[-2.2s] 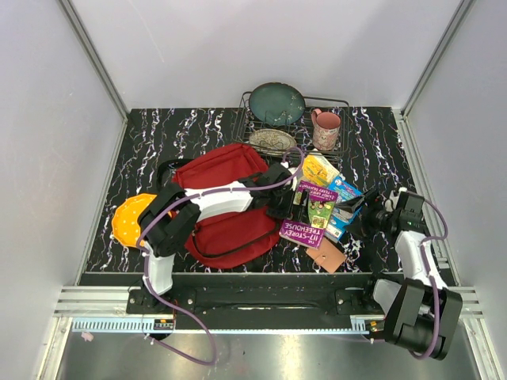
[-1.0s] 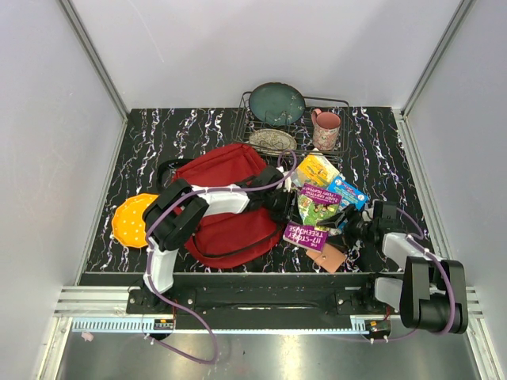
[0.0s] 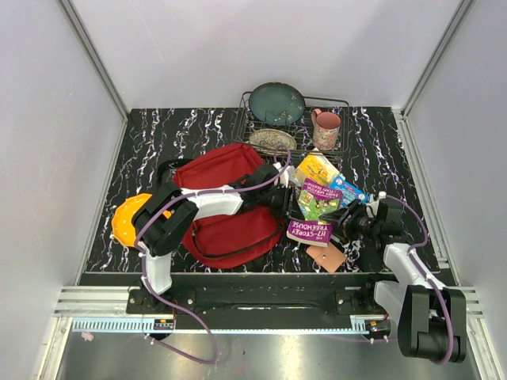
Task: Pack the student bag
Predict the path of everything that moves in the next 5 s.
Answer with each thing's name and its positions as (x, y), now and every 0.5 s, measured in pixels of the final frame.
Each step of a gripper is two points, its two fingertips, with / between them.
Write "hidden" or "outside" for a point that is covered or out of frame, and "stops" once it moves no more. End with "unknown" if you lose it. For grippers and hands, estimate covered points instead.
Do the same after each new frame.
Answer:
purple paperback book: (314, 212) (314, 207) (306, 186) (290, 192) (280, 196) (268, 197) (254, 193) (242, 190) (267, 184) (312, 195) (335, 210)
robot's left gripper: (300, 220)/(305, 220) (293, 217)/(309, 219) (266, 179)/(282, 181) (277, 173)/(288, 174) (280, 178)/(281, 178) (233, 178)/(236, 177) (223, 176)/(225, 174) (226, 181)/(228, 178) (224, 185)/(235, 175) (240, 219)/(261, 230) (244, 227)/(262, 247)
robot's right gripper: (320, 217)/(323, 225) (320, 210)/(322, 213) (314, 193)/(314, 195) (302, 199)/(301, 199) (297, 203)/(296, 203) (299, 187)/(304, 193) (275, 203)/(282, 213) (255, 202)/(258, 208) (260, 201)/(261, 203) (326, 210)/(329, 213) (341, 219)/(344, 223)

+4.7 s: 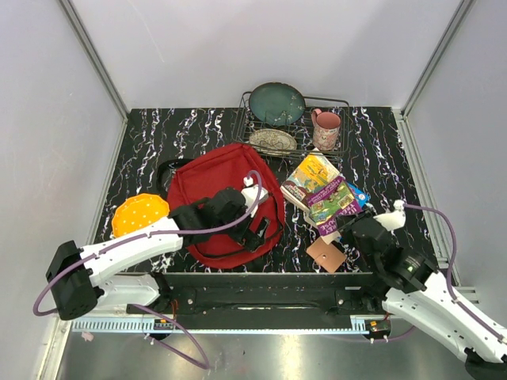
purple paperback book: (334, 208) (336, 211) (332, 214) (312, 216) (285, 221) (261, 220) (239, 202) (226, 195) (223, 196) (225, 197) hidden
red backpack: (227, 206) (227, 206) (227, 206) (229, 207) (235, 208) (241, 209) (240, 208) (237, 206) stops
robot's left gripper: (243, 224)/(263, 241) (248, 234)/(261, 251) (251, 235)/(251, 235) (257, 206)/(257, 206) (244, 177)/(244, 177) (248, 174)/(248, 174) (242, 178)/(242, 178) (239, 177)/(239, 177) (232, 178)/(232, 178) (231, 182)/(231, 182) (222, 177)/(248, 183)
robot's right gripper: (337, 217)/(340, 221) (342, 220)/(345, 224) (339, 222)/(342, 226) (317, 228)/(320, 231) (297, 230)/(298, 233) (271, 225)/(273, 229) (245, 202)/(246, 205) (226, 193)/(229, 196) (223, 192)/(233, 203) (238, 204)/(253, 217) (303, 208)/(319, 222)

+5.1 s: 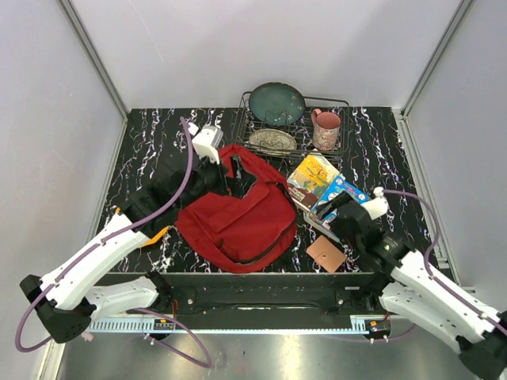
blue paperback book: (337, 208) (337, 208) (337, 208) (339, 210) (341, 211) (342, 209) (342, 209) (344, 197) (338, 180) (331, 177) (333, 179)
robot's left gripper: (230, 169)/(256, 177) (304, 180)/(324, 190) (312, 198)/(331, 206) (315, 204)/(334, 210) (320, 216)/(336, 221) (321, 214)/(328, 215) (331, 212)/(332, 212) (333, 212)/(335, 212) (318, 185)/(321, 185) (312, 187)/(314, 188) (311, 188)/(313, 189)
robot's right gripper: (318, 208)/(336, 225) (353, 205)/(365, 227) (345, 212)/(357, 233) (343, 212)/(355, 234) (343, 214)/(354, 234) (346, 218)/(354, 232) (346, 218)/(353, 232) (348, 207)/(360, 227) (350, 184)/(364, 201) (337, 180)/(345, 194) (336, 181)/(344, 194)

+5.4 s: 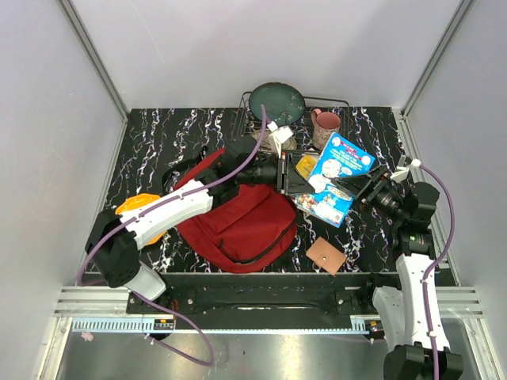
blue paperback book: (334, 180) (331, 184) (327, 189) (318, 192) (307, 194) (244, 189) (241, 189) (241, 189) (242, 188) (243, 185) (281, 182)
robot's left gripper: (313, 189)/(315, 189) (303, 188)/(317, 192) (272, 168)/(291, 171) (297, 168)/(311, 168) (302, 165)/(304, 165) (226, 167)/(229, 165) (216, 171)/(219, 168) (218, 173)/(220, 169) (219, 170)/(221, 167) (219, 169)/(220, 166) (220, 167)/(238, 159)
robot's right gripper: (333, 180)/(336, 189) (334, 186)/(334, 188) (328, 192)/(328, 194) (308, 199)/(308, 200) (305, 196)/(304, 197) (308, 193)/(314, 202) (286, 207)/(293, 218) (261, 207)/(268, 216) (256, 204)/(258, 208) (252, 200)/(253, 202) (278, 197)/(279, 198)

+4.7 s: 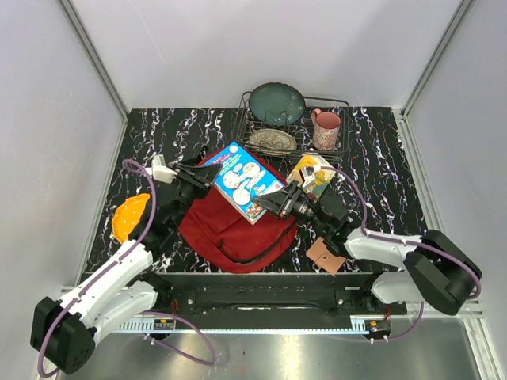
blue paperback book: (243, 183) (313, 185) (363, 200) (363, 205) (358, 209) (349, 211) (327, 209) (293, 217) (266, 218) (247, 206) (240, 201)
robot's left gripper: (219, 168)/(221, 165) (223, 181)/(246, 181) (264, 215)/(285, 232) (276, 218)/(294, 235) (275, 223)/(282, 229) (278, 222)/(278, 222) (261, 185)/(261, 185) (255, 174)/(255, 174) (250, 181)/(250, 181) stops
robot's right gripper: (253, 199)/(254, 201) (316, 204)/(318, 207) (360, 213)/(363, 216) (356, 219)/(360, 222) (353, 224)/(357, 226) (348, 228)/(351, 231) (330, 223)/(333, 225) (299, 234)/(302, 236) (267, 231)/(269, 232) (248, 210)/(250, 212) (228, 202)/(231, 204)

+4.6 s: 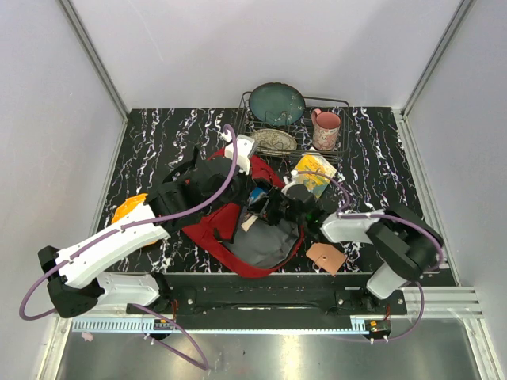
blue paperback book: (242, 203) (239, 201) (235, 198) (233, 197) hidden hidden hidden hidden hidden hidden hidden
robot's left gripper: (255, 184)/(255, 184) (252, 183)/(252, 183) (247, 184)/(247, 184) (245, 186)/(245, 186) (235, 198)/(238, 199) (219, 205)/(240, 210) (212, 197)/(240, 206) (204, 192)/(233, 199) (219, 176)/(249, 180) (280, 150)/(304, 158) (290, 168)/(310, 175)
robot's right gripper: (244, 209)/(247, 212) (225, 201)/(228, 203) (227, 202)/(241, 211) (247, 213)/(265, 219) (289, 219)/(307, 228) (313, 219)/(331, 232) (290, 220)/(311, 231) (254, 221)/(273, 227) (297, 194)/(318, 203) (326, 194)/(343, 211) (322, 189)/(336, 207)

